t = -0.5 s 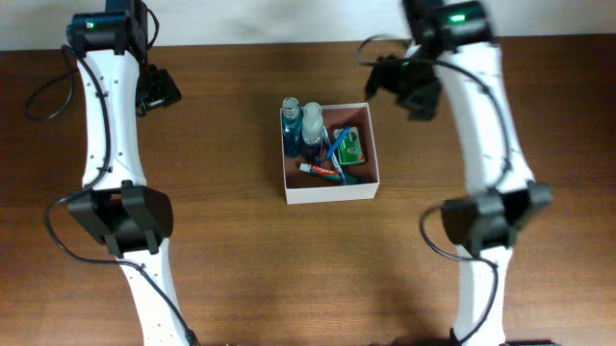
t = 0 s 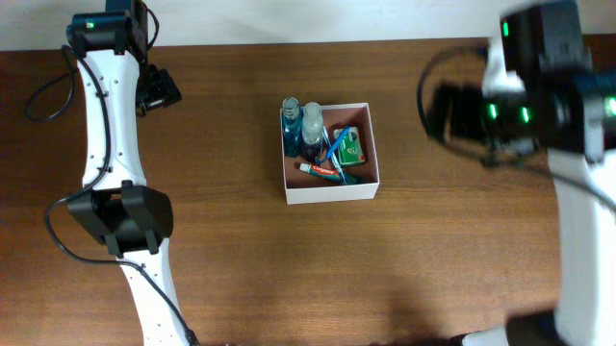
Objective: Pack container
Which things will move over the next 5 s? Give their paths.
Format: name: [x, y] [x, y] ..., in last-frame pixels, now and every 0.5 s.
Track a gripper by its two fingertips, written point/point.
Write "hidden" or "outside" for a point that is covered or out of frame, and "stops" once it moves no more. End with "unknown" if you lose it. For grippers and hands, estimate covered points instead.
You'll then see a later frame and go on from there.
robot's left gripper: [118, 125]/[165, 108] [118, 125]/[165, 108] [118, 125]/[165, 108] [118, 125]/[165, 108] [118, 125]/[165, 108] [118, 125]/[165, 108] [118, 125]/[165, 108] [118, 125]/[165, 108] [113, 117]/[161, 97] outside/[74, 73] [7, 212]/[74, 167]
robot's right gripper: [429, 127]/[487, 137] [442, 218]/[498, 237] [429, 233]/[482, 251] [424, 193]/[475, 207] [426, 208]/[475, 212] [414, 220]/[458, 220] [429, 213]/[477, 211] stops

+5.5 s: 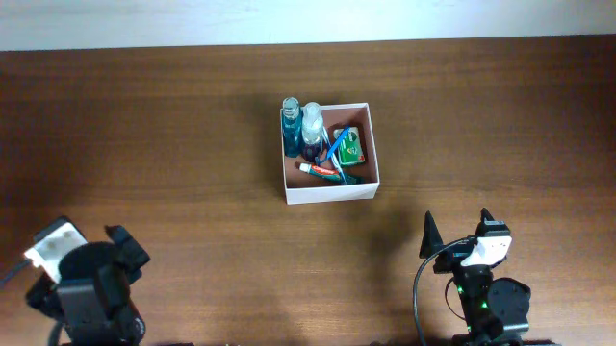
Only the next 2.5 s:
robot's left gripper: [52, 272]/[109, 232] [114, 200]/[172, 189] [135, 214]/[191, 209] [143, 221]/[197, 217] stops

